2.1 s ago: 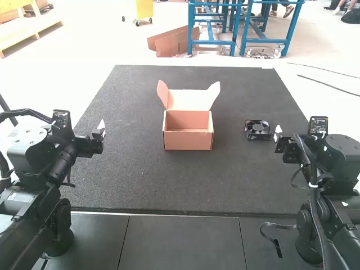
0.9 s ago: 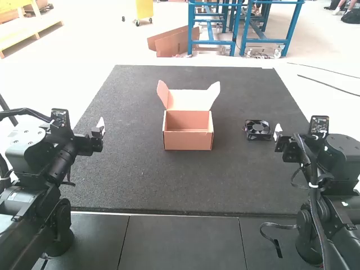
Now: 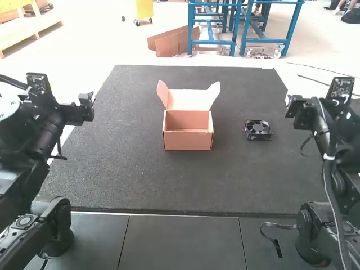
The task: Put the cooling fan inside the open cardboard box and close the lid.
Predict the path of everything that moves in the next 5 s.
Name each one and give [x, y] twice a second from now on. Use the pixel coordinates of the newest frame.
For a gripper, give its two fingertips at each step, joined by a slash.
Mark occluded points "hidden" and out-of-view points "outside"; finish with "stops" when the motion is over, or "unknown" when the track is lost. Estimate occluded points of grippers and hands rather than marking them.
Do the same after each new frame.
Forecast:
robot's left gripper: [52, 86]/[89, 87] [63, 72]/[97, 74] [77, 65]/[110, 68] [103, 71]/[133, 77] [104, 72]/[134, 76] [104, 72]/[134, 77] [104, 73]/[134, 77] [104, 73]/[134, 77] [104, 73]/[134, 78] [104, 75]/[134, 80] [103, 77]/[133, 82]
robot's right gripper: [292, 92]/[328, 93] [289, 62]/[323, 62] [286, 68]/[318, 69] [286, 94]/[314, 95] [278, 110]/[303, 111] [273, 122]/[296, 123] [271, 121]/[293, 122] [269, 125]/[291, 126] [268, 129]/[289, 130] [270, 131]/[277, 131] [271, 131]/[271, 131]

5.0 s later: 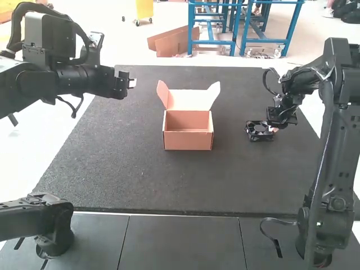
black cooling fan: [260, 131] [260, 120] [265, 92] [229, 80] [204, 88] [186, 100] [186, 108] [187, 119] [188, 131] stops
robot's left gripper: [103, 77]/[133, 82] [104, 76]/[133, 81] [105, 82]/[135, 87] [106, 86]/[135, 91] [102, 86]/[132, 91] [102, 86]/[132, 91] [102, 86]/[132, 91] [102, 87]/[132, 90] [102, 85]/[132, 88] [109, 97]/[138, 101] [106, 93]/[134, 93]
robot's right gripper: [271, 131]/[271, 131] [271, 124]/[271, 124] [280, 93]/[280, 93] [246, 78]/[246, 78] [217, 93]/[217, 93] [200, 100]/[200, 100] [200, 108]/[200, 108] [200, 119]/[200, 119] [194, 119]/[203, 121] [182, 80]/[204, 84] [209, 78]/[232, 76]

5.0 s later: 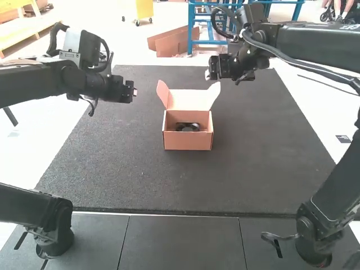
robot's left gripper: [106, 93]/[134, 93] [115, 92]/[142, 91] [122, 92]/[147, 91] [124, 90]/[147, 90] [123, 87]/[147, 86] [128, 88]/[150, 87] [138, 85]/[160, 84] [141, 86]/[163, 85] [145, 87]/[167, 86] stops
robot's right gripper: [209, 78]/[232, 76] [217, 85]/[241, 82] [216, 82]/[239, 80] [214, 83]/[236, 81] [212, 82]/[233, 82] [210, 81]/[230, 81] [211, 84]/[229, 85] [211, 83]/[225, 86] [213, 86]/[222, 87] [216, 80]/[224, 81] [218, 79]/[225, 81]

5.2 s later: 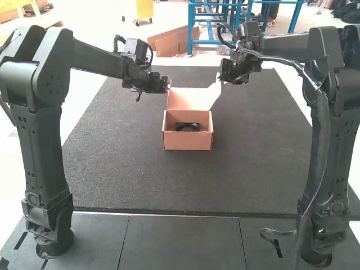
robot's left gripper: [145, 88]/[167, 87] [145, 87]/[167, 86] [145, 87]/[167, 86] [145, 88]/[167, 87] [144, 90]/[166, 89] [144, 92]/[166, 92] [142, 86]/[164, 84] [143, 91]/[165, 90] [144, 95]/[168, 95] [140, 100]/[164, 100] [141, 110]/[165, 111]
robot's right gripper: [218, 79]/[225, 81] [217, 82]/[224, 83] [219, 83]/[221, 83] [218, 84]/[218, 84] [211, 87]/[211, 87] [212, 89]/[212, 89] [209, 97]/[209, 97] [212, 99]/[212, 99] [212, 106]/[212, 106] [211, 114]/[211, 114] [213, 124]/[213, 124]

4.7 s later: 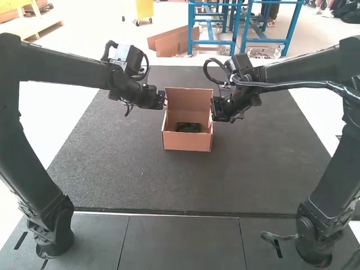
cardboard box with lid: [188, 119] [188, 121] [188, 121] [188, 121] [188, 121] [188, 125] [188, 131] stops
robot's left gripper: [141, 103]/[165, 104] [138, 117]/[162, 119] [119, 112]/[145, 115] [124, 74]/[150, 75] [159, 74]/[184, 76] [162, 90]/[186, 94] [161, 107]/[184, 111] [166, 120]/[189, 126] [161, 85]/[186, 89] [144, 66]/[170, 66] [119, 59]/[148, 60]
robot's right gripper: [211, 119]/[211, 119] [208, 123]/[217, 123] [202, 105]/[224, 105] [213, 99]/[235, 97] [220, 99]/[242, 97] [225, 98]/[248, 96] [223, 102]/[246, 101] [224, 110]/[245, 108] [224, 110]/[245, 108] [226, 85]/[250, 83] [242, 87]/[269, 84]

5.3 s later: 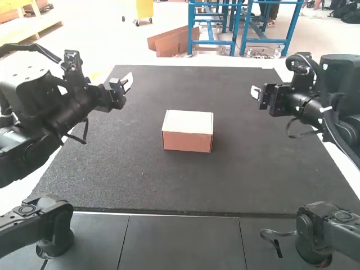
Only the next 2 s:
robot's left gripper: [102, 75]/[131, 76] [70, 86]/[105, 92] [70, 97]/[105, 101] [77, 118]/[107, 117] [62, 130]/[92, 123]
robot's right gripper: [254, 89]/[283, 87] [273, 91]/[307, 88] [284, 92]/[320, 90] [284, 114]/[318, 114] [278, 124]/[309, 124]

